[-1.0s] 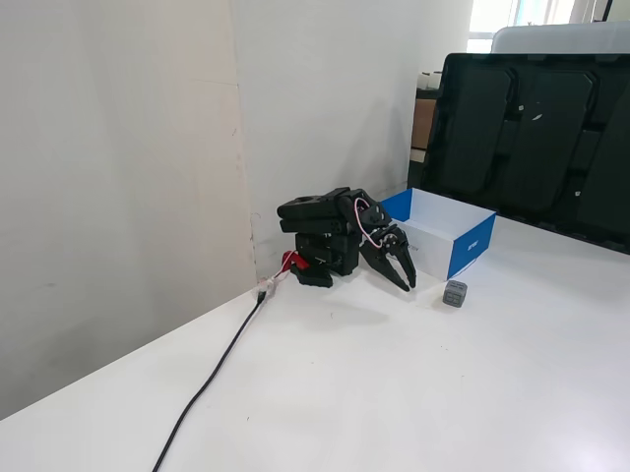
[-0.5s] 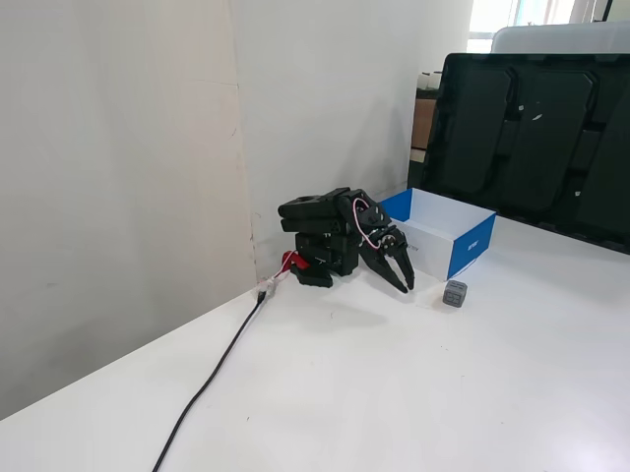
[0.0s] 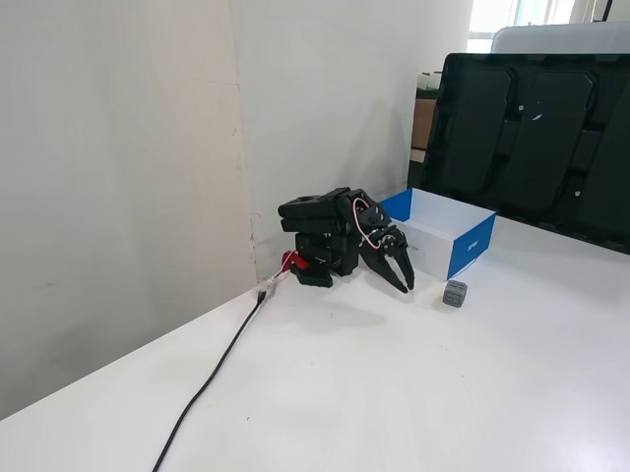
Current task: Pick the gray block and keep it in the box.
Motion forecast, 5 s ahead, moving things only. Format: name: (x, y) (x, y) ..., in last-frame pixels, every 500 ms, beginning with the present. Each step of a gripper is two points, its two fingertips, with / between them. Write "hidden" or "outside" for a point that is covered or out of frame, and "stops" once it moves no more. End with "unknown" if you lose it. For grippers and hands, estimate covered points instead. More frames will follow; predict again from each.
gray block: (455, 294) (455, 294) (455, 294) (455, 294) (455, 294) (455, 294) (458, 280) (466, 244) (447, 165) (431, 178) hidden
black robot gripper: (407, 293)/(411, 289) (407, 293)/(411, 289) (418, 279)/(423, 274) (426, 256)/(445, 245) (432, 266)/(466, 259) (438, 285)/(476, 286) (445, 285)/(475, 290) (454, 253)/(479, 255) (444, 181)/(457, 171) (425, 190)/(439, 182) (437, 219)/(458, 213)

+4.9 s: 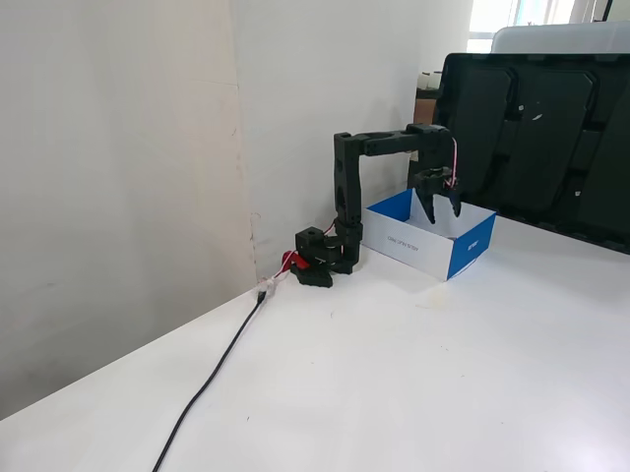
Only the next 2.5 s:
black robot gripper: (433, 223)/(458, 216) (454, 201)/(461, 198) (437, 269)/(444, 265) (418, 288)/(424, 284) (405, 291)/(409, 288) (404, 294)/(408, 290)

